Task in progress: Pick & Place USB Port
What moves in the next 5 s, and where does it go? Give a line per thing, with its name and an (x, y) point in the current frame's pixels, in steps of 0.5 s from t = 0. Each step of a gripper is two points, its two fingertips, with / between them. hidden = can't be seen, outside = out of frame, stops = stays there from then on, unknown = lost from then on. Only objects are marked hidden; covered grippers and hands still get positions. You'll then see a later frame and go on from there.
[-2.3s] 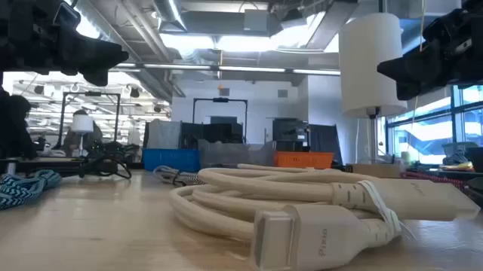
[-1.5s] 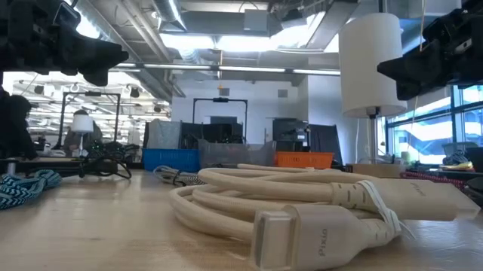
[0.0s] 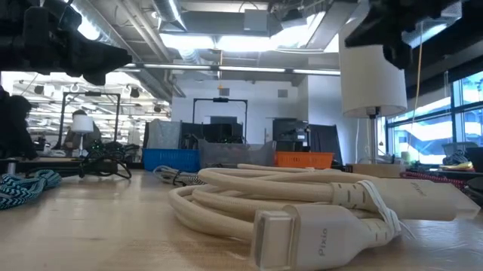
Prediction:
small black USB adapter: (430, 174) (430, 174) (430, 174) (430, 174) (430, 174) (364, 146) (332, 127) (300, 109) (278, 102) (295, 135) (297, 140)
robot's left gripper: (132, 60)/(128, 56) (133, 39)/(129, 29) (133, 50)/(132, 40) (134, 60)/(134, 50) (134, 60)/(134, 50) (134, 66)/(135, 57) (132, 68)/(134, 59) (132, 70)/(133, 61) (131, 71)/(133, 62) (131, 71)/(133, 62) (131, 75)/(133, 67)
robot's right gripper: (343, 49)/(344, 52) (395, 125)/(395, 125) (416, 140)/(428, 140) (431, 176)/(444, 176) (426, 189)/(438, 190) (352, 141)/(354, 142) (293, 67)/(295, 68) (265, 27)/(265, 28) (283, 115)/(283, 114) (297, 137)/(297, 137) (301, 149)/(301, 149)

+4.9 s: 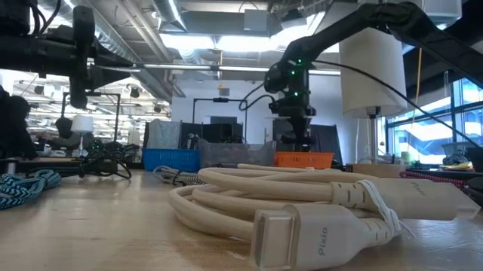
coiled beige cable: (296, 175) (296, 175) (296, 175) (296, 175) (296, 175) (296, 175) (296, 175) (296, 175) (298, 171) (300, 166) (274, 128)
robot's right gripper: (300, 144)/(300, 144) (303, 163)/(303, 163) (304, 163)/(305, 162) (300, 163)/(304, 162) (284, 130)/(289, 130) (272, 96)/(275, 105) (255, 91)/(256, 96) (284, 139)/(285, 143) (297, 183)/(296, 184) (291, 181)/(291, 182) (263, 119)/(263, 121)

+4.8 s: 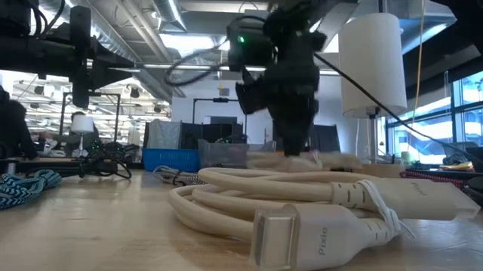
coiled beige cable: (302, 163) (232, 75) (235, 73) (235, 98) (235, 122) (235, 147) (235, 150) stops
robot's right gripper: (291, 158)/(291, 160) (222, 67)/(223, 69) (224, 71)/(225, 72) (228, 103)/(229, 104) (226, 140)/(227, 140) (225, 154)/(226, 154) (226, 155)/(228, 155) (223, 154)/(229, 154) (220, 110)/(226, 112) (253, 79)/(259, 82) (267, 54)/(275, 58)

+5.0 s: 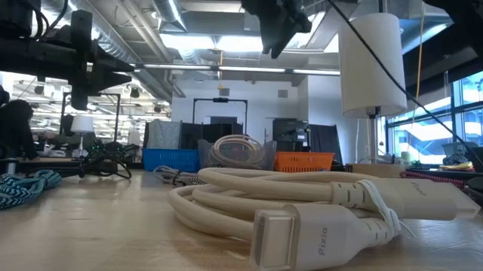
black and white braided cable: (186, 178) (186, 178) (186, 178) (186, 178) (186, 178) (186, 178) (193, 146) (198, 105) (186, 96) (180, 100) (180, 119)
robot's left gripper: (133, 79)/(134, 71) (130, 79)/(127, 68) (77, 105)/(65, 95) (104, 123)/(81, 119) (164, 145)/(144, 148) (177, 180)/(158, 184) (167, 160)/(165, 160) (184, 115)/(183, 115) (175, 106)/(174, 106) (172, 108)/(172, 108) (176, 120)/(176, 120)
robot's right gripper: (267, 54)/(275, 58) (268, 58)/(277, 62) (255, 60)/(264, 65) (254, 62)/(263, 66) (270, 59)/(278, 62) (275, 54)/(282, 56) (283, 38)/(290, 40) outside outside (360, 7)/(363, 20) (358, 3)/(362, 16)

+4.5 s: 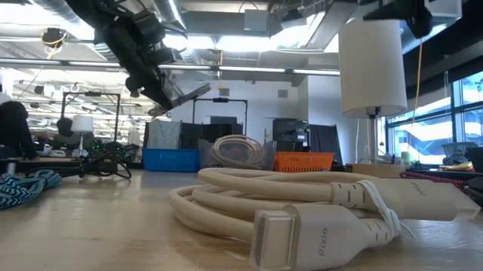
black and white braided cable: (180, 100) (180, 119) (180, 137) (174, 142) (173, 144) (174, 148) hidden hidden hidden hidden hidden
robot's left gripper: (172, 108)/(172, 108) (176, 120)/(176, 120) (171, 143)/(171, 143) (156, 140)/(155, 140) (164, 137)/(163, 137) (170, 144)/(170, 144) (167, 151)/(166, 151) (160, 144)/(156, 148) (160, 107)/(162, 105) (143, 98)/(142, 93) (87, 139)/(80, 131)

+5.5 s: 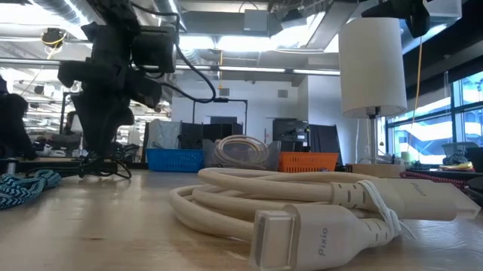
bundled black cable: (93, 169) (93, 169) (91, 169) (112, 134) (229, 3) hidden (269, 1) (268, 2) (267, 4) (265, 4) hidden
robot's left gripper: (100, 154)/(94, 150) (105, 157)/(99, 155) (94, 177)/(89, 177) (130, 132)/(129, 131) outside outside outside outside outside outside outside
robot's right gripper: (358, 1)/(361, 15) (358, 1)/(361, 15) (358, 1)/(361, 15) outside/(360, 13) outside outside outside outside outside outside (285, 2)/(285, 3)

